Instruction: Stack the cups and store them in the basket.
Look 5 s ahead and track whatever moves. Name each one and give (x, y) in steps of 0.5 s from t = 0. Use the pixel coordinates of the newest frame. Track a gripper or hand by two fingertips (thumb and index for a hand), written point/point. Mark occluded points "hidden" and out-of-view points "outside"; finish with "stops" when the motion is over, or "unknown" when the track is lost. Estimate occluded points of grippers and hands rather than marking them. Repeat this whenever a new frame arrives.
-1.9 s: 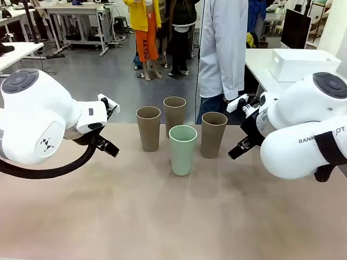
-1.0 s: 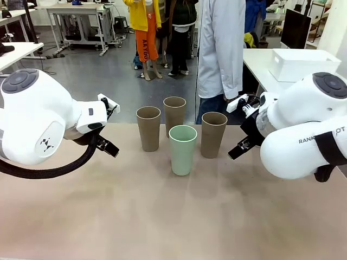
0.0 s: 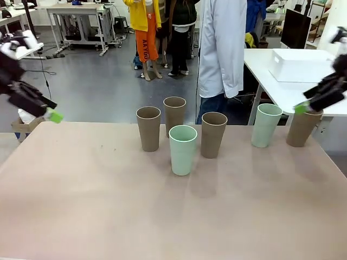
hand on the left: (234, 100)/(230, 102) (235, 99)/(230, 101) (235, 99)/(230, 101) (235, 99)/(230, 101) (234, 99)/(230, 100) (233, 98)/(229, 100) (228, 97)/(224, 99) (205, 97)/(202, 99) outside (138, 117)/(135, 119) (141, 117)/(138, 119)
hand on the right: outside outside outside outside outside outside outside outside (220, 99)/(222, 101) (210, 110)/(213, 112) (207, 112)/(209, 115)
robot's left gripper: (60, 120)/(55, 107) (13, 121)/(20, 103) (16, 114)/(21, 97) (22, 114)/(25, 98) stops
robot's right gripper: (305, 99)/(296, 112) (346, 103)/outside outside stops

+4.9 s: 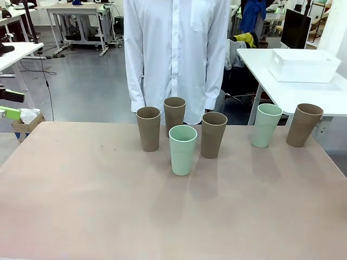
hand on the left: (142, 116)/(139, 118) (139, 120)/(136, 121) (138, 121)/(134, 122) (137, 122)/(133, 122) outside outside outside outside outside outside outside
robot's left gripper: (20, 114)/(24, 98) (20, 114)/(24, 98) (20, 114)/(24, 98) (20, 114)/(24, 98) (57, 105)/(61, 94) (96, 101)/(98, 94) (113, 113)/(115, 104) (111, 112)/(112, 103) (119, 122)/(120, 108) (125, 129)/(128, 115) (131, 131)/(134, 117)
robot's right gripper: outside outside outside outside (337, 64)/(344, 73) (344, 75)/outside (344, 90)/outside (342, 89)/outside (321, 107)/(329, 114) (315, 119)/(322, 127) (313, 124)/(320, 133)

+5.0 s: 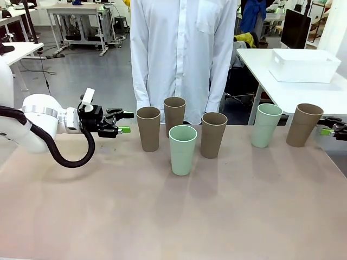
robot's left gripper: (131, 131)/(134, 117) (132, 134)/(135, 120) (134, 136)/(137, 123) (136, 136)/(137, 124) (137, 136)/(139, 124) (142, 136)/(144, 124) (147, 138)/(149, 126) (151, 138)/(153, 127) (156, 139)/(158, 128) (160, 139)/(162, 127) (160, 139)/(162, 128)
robot's right gripper: (313, 124)/(320, 133) (313, 126)/(321, 135) (312, 127)/(319, 137) (307, 125)/(315, 134) (306, 125)/(314, 134) (306, 126)/(314, 135) (302, 126)/(310, 135) (298, 127)/(306, 135) (291, 128)/(300, 136) (286, 129)/(294, 137) (284, 129)/(292, 136)

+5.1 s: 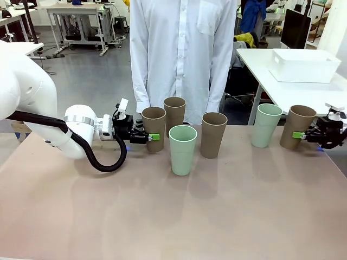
brown cup: (155, 129) (155, 128) (154, 128) (145, 120) (122, 112) (97, 121) (90, 132) (87, 138) stops
brown cup: (297, 127) (297, 126) (298, 126) (305, 115) (312, 105) (305, 116) (285, 135) (282, 138) stops
hand on the left: outside outside outside outside (149, 115)/(146, 117) (149, 115)/(145, 117) (149, 115)/(145, 117) (148, 115)/(144, 117) (148, 116)/(144, 118) (155, 111)/(150, 116) (174, 98)/(164, 109)
robot's left gripper: (161, 138)/(162, 128) (162, 137)/(163, 129) (161, 138)/(162, 128) (155, 130)/(156, 120) (133, 120)/(135, 110) (106, 132)/(111, 119) (98, 143)/(104, 129) (95, 152)/(103, 135) stops
robot's right gripper: (283, 129)/(290, 135) (283, 130)/(288, 134) (283, 129)/(291, 135) (291, 117)/(298, 124) (302, 101)/(308, 109) (287, 116)/(293, 126) (266, 135)/(272, 149) (264, 137)/(270, 151) stops

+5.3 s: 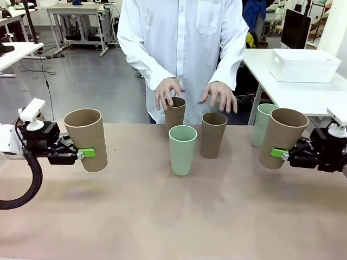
brown cup: (175, 118) (160, 93) (124, 73) (79, 89) (82, 114) (83, 123) stops
brown cup: (213, 134) (222, 102) (255, 75) (299, 90) (291, 113) (288, 123) stops
mint green cup: (182, 149) (182, 149) (182, 149) (182, 149) (182, 149) (182, 149) (179, 133) (157, 88) (87, 39) (74, 66) (76, 90)
mint green cup: (266, 125) (266, 125) (266, 125) (266, 125) (266, 125) (266, 125) (270, 107) (287, 63) (316, 38) (304, 71) (296, 102)
hand on the left: (185, 90)/(172, 106) (163, 77)/(156, 86) (128, 51)/(111, 52) (102, 68)/(64, 50) (123, 67)/(90, 48) (163, 106)/(141, 100) (190, 126)/(175, 134) (167, 74)/(145, 78) (106, 18)/(64, 4) (95, 51)/(50, 30) (98, 73)/(54, 68)
hand on the right: (199, 102)/(213, 106) (216, 78)/(226, 87) (250, 51)/(268, 52) (281, 65)/(314, 54) (273, 71)/(299, 65) (262, 92)/(280, 96) (259, 91)/(273, 100) (276, 43)/(294, 43) (296, 19)/(326, 6) (286, 52)/(319, 41) (277, 79)/(311, 82)

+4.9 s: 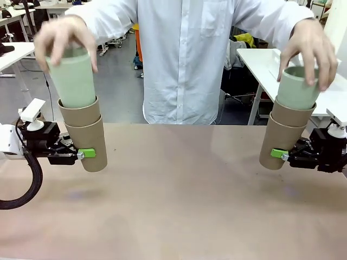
mint green cup: (75, 85) (79, 107) stops
mint green cup: (296, 100) (295, 107) stops
hand on the left: (96, 71)/(55, 64) (111, 84)/(69, 86) (151, 116)/(146, 118) (150, 119)/(146, 121) (146, 120)/(142, 122) (143, 120)/(138, 122) (146, 121)/(142, 123) (151, 123)/(146, 125) (166, 127)/(161, 129) (193, 120)/(189, 123) (221, 108)/(217, 110)
hand on the right: (279, 80)/(311, 84) (264, 83)/(296, 84) (217, 121)/(222, 120) (213, 121)/(217, 123) (211, 119)/(214, 121) (210, 116)/(212, 118) (209, 113)/(212, 115) (209, 108)/(211, 109) (211, 94)/(212, 96) outside outside

